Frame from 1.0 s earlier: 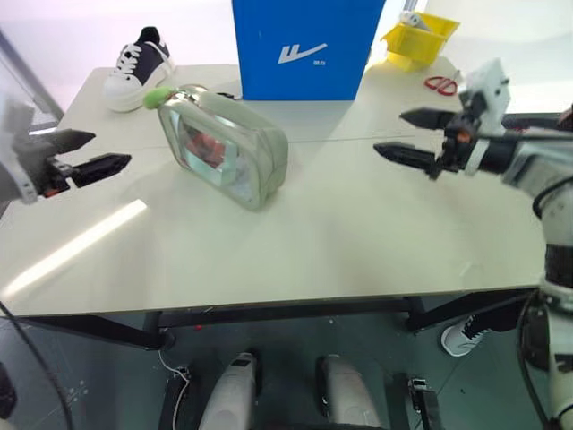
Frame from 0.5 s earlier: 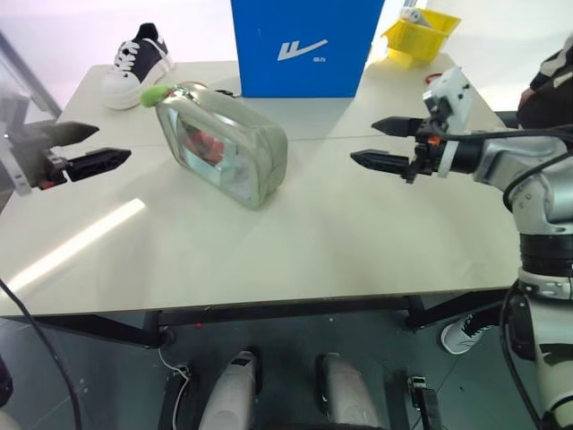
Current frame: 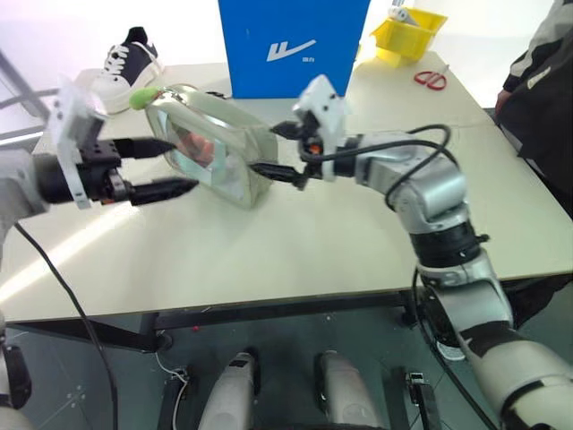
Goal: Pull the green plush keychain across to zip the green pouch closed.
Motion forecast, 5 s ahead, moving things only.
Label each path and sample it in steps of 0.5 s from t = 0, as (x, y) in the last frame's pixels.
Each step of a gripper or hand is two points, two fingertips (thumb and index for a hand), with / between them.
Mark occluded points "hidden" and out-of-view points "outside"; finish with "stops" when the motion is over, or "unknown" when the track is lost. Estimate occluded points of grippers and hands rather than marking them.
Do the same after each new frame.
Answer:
green pouch: (213, 146) (215, 146) (270, 149) (295, 150) (299, 151) (280, 172) (275, 182) (271, 178) stops
green plush keychain: (145, 98) (149, 97) (198, 126) (228, 129) (234, 130) (202, 133) (200, 174) (196, 158) (191, 140) (200, 139) (217, 139)
left gripper: (177, 146)/(200, 183) (174, 145)/(198, 182) (168, 143)/(192, 176) (172, 139)/(195, 173) (171, 143)/(194, 177) (167, 141)/(191, 175) (168, 140)/(192, 176) (184, 144)/(199, 169) (194, 144)/(200, 154) (205, 147)/(210, 154) (221, 146)/(226, 154)
right gripper: (269, 130)/(248, 166) (251, 149)/(240, 161) (333, 133)/(325, 146) (358, 126)/(346, 161) (343, 130)/(337, 145) (324, 153)/(317, 166) (323, 168)/(318, 180) (321, 164)/(315, 176) (318, 160)/(313, 173) stops
human hand: (502, 109)/(496, 116) (534, 137)/(526, 141) (559, 159)/(552, 164) (545, 125)/(538, 133) (518, 112)/(512, 119) (525, 127)/(516, 133) (541, 150)/(531, 148) (528, 142)/(517, 141) (513, 136)/(501, 136) stops

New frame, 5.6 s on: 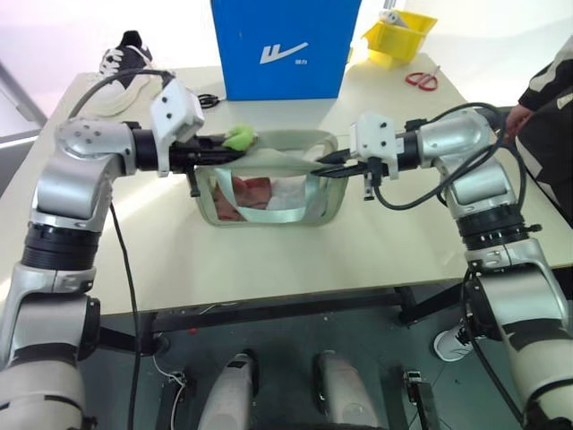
green pouch: (270, 177) (269, 180) (269, 180) (256, 185) (246, 189) (248, 189) (252, 189) stops
green plush keychain: (238, 139) (235, 143) (233, 142) (218, 147) (208, 153) (226, 139) (272, 126) (371, 152) hidden (347, 195) (338, 211)
left gripper: (240, 145)/(245, 154) (213, 139)/(224, 172) (202, 166)/(211, 186) (192, 180)/(195, 186) (181, 187)/(185, 193) (183, 187)/(186, 193) (186, 187)/(190, 193) (194, 187)/(198, 193) (192, 185)/(196, 190) (186, 180)/(194, 192) (176, 160)/(196, 199)
right gripper: (315, 160)/(310, 173) (316, 160)/(311, 172) (315, 159)/(310, 171) (302, 148)/(299, 181) (233, 126)/(233, 181) (216, 116)/(213, 153) (268, 119)/(265, 129) (361, 151)/(358, 160) (345, 173)/(336, 188) (379, 139)/(355, 173) (357, 149)/(349, 193)
human hand: (514, 134)/(505, 134) (524, 143)/(514, 143) (526, 143)/(516, 143) (512, 133)/(503, 131) (519, 142)/(510, 139) (522, 143)/(513, 141) (519, 137)/(509, 135) (525, 140)/(516, 139) (537, 145)/(527, 144) (543, 134)/(534, 137) outside

